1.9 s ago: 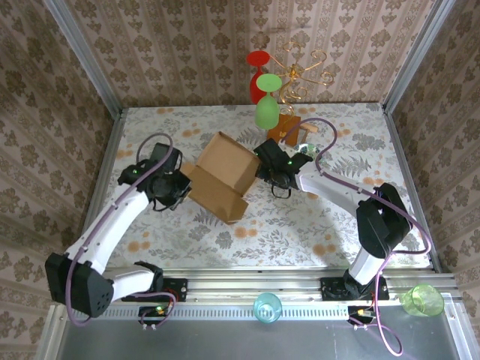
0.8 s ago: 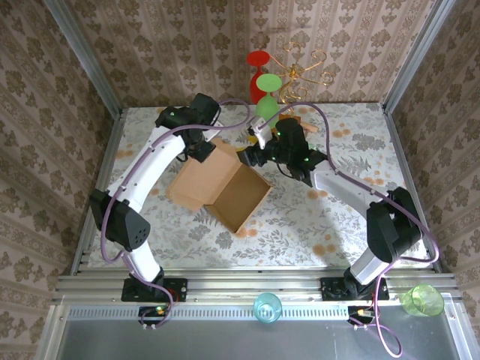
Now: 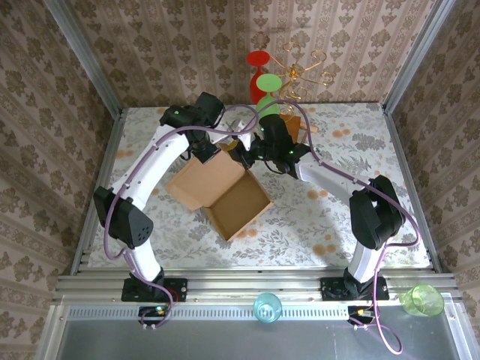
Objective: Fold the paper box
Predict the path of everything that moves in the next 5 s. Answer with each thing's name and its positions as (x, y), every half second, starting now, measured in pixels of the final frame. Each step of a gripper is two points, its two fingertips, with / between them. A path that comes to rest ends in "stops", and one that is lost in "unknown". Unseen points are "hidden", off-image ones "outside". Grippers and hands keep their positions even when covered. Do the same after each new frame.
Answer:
brown cardboard box: (220, 191) (229, 191) (226, 181) (226, 181) (227, 181) (224, 177) (214, 169) (216, 169) (229, 174) (241, 182) (244, 184)
robot's left gripper: (204, 152)/(205, 152) (166, 146)/(182, 148) (173, 189)/(186, 185) (174, 183)/(188, 180) (183, 179)/(192, 177) (190, 171)/(190, 171) (179, 160)/(179, 160) (180, 169)/(180, 169) (191, 164)/(191, 165) (206, 167)/(206, 167) (210, 167)/(211, 167)
robot's right gripper: (227, 150)/(228, 149) (239, 152)/(239, 152) (244, 146)/(244, 146) (244, 146)/(245, 146) (244, 146)/(245, 146) (244, 146)/(244, 146) (237, 148)/(247, 146) (250, 140)/(261, 145) (270, 135)/(281, 143) (282, 148)/(292, 160) (288, 147)/(294, 159)

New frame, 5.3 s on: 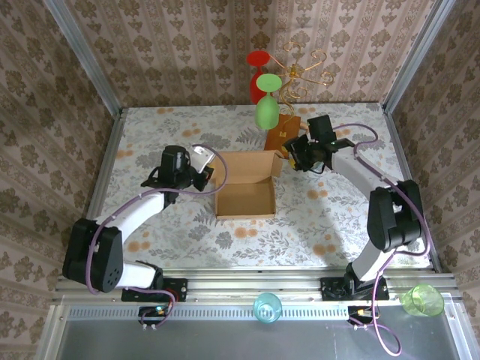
brown cardboard box: (245, 184) (246, 184) (245, 183) (245, 184) (242, 188) (242, 187) (242, 190) (241, 193) (240, 197) (240, 202) (239, 206)
robot's left gripper: (212, 167)/(212, 167) (214, 167)/(214, 167) (217, 167)/(221, 169) (218, 172)/(219, 173) (216, 173)/(216, 173) (216, 169)/(216, 169) (216, 173)/(216, 173) (218, 182)/(222, 184) (213, 195)/(220, 197) (208, 201)/(218, 203) (208, 199)/(218, 200)
robot's right gripper: (284, 149)/(289, 160) (272, 153)/(276, 163) (271, 155)/(274, 165) (272, 161)/(275, 171) (269, 161)/(273, 173) (269, 158)/(273, 169) (268, 165)/(272, 175) (268, 169)/(272, 178) (265, 175)/(269, 182) (264, 180)/(268, 186) (264, 181)/(268, 186)

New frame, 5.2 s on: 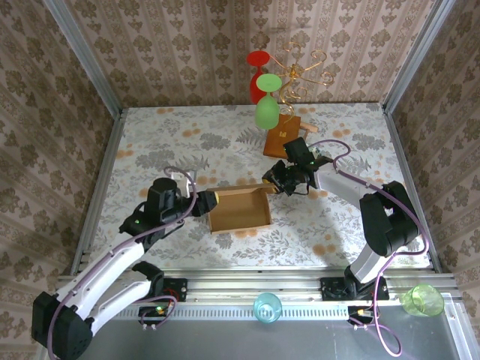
robot's left gripper: (209, 196)/(217, 196) (211, 200)/(216, 199) (213, 209)/(216, 208) (210, 205)/(218, 202) (222, 198)/(229, 194) (190, 161)/(197, 156) (189, 188)/(195, 178) (201, 189)/(206, 181) (203, 192)/(207, 185) (204, 188)/(209, 181) (205, 188)/(209, 180)
robot's right gripper: (264, 182)/(267, 186) (264, 182)/(267, 186) (262, 182)/(265, 186) (260, 181)/(263, 185) (260, 181)/(263, 185) (260, 181)/(263, 185) (260, 181)/(263, 185) (259, 181)/(262, 186) (259, 182)/(262, 187) (254, 174)/(257, 180) (270, 174)/(276, 184)

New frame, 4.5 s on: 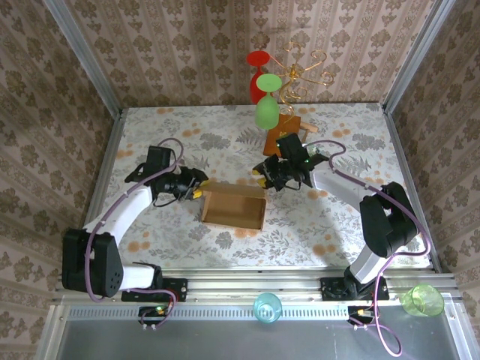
robot's left gripper: (204, 189)/(209, 181) (205, 188)/(209, 180) (207, 190)/(211, 182) (211, 188)/(216, 181) (212, 189)/(216, 182) (211, 197)/(217, 192) (208, 205)/(215, 201) (205, 209)/(213, 204) (204, 208)/(213, 204) (207, 216)/(214, 212) (213, 210)/(214, 210)
robot's right gripper: (254, 174)/(257, 181) (270, 174)/(275, 184) (271, 184)/(277, 194) (264, 184)/(269, 194) (263, 183)/(267, 191) (265, 189)/(270, 193) (267, 193)/(272, 196) (265, 198)/(274, 201) (264, 203)/(273, 206) (264, 203)/(272, 206) (261, 200)/(272, 204)

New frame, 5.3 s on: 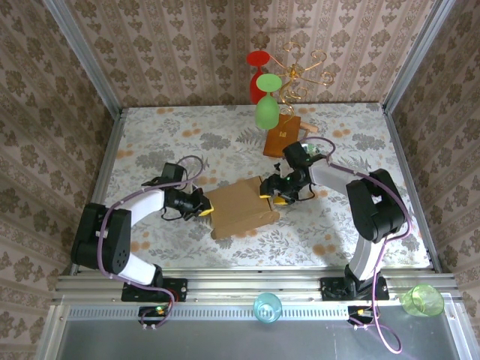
brown cardboard box: (240, 208) (239, 206) (236, 198) (240, 194) (249, 193) (251, 193) (249, 189) (244, 184) (239, 188) (236, 197) (236, 196)
robot's left gripper: (211, 209)/(211, 209) (209, 209)/(209, 209) (195, 198)/(203, 192) (191, 178)/(200, 177) (203, 195)/(214, 203) (212, 195)/(221, 202) (221, 196)/(222, 197) (220, 193)/(220, 193) (207, 196)/(207, 196) stops
robot's right gripper: (261, 196)/(273, 201) (255, 198)/(266, 204) (250, 194)/(255, 201) (258, 187)/(262, 198) (269, 187)/(272, 197) (269, 187)/(272, 197) (270, 185)/(273, 196) (271, 172)/(279, 193) (280, 164)/(292, 177) (266, 177)/(278, 177) (267, 177)/(270, 176)

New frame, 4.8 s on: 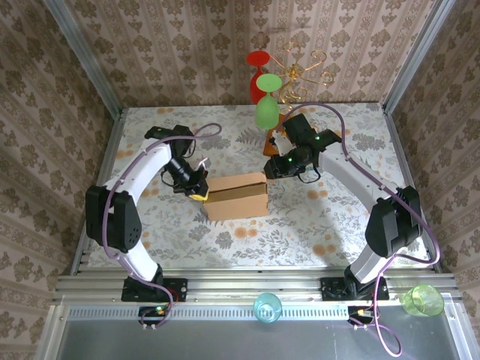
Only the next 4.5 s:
robot's left gripper: (205, 199)/(205, 199) (204, 196)/(207, 196) (204, 191)/(209, 191) (205, 189)/(209, 189) (204, 184)/(208, 183) (205, 184)/(211, 182) (199, 187)/(208, 183) (199, 193)/(207, 188) (200, 189)/(206, 188) (219, 257)/(222, 260)
robot's right gripper: (267, 175)/(273, 174) (268, 177)/(269, 177) (270, 178)/(271, 178) (271, 183)/(271, 183) (272, 189)/(272, 189) (272, 191)/(273, 191) (272, 190)/(272, 190) (272, 190)/(272, 190) (274, 186)/(275, 186) (275, 186)/(276, 186)

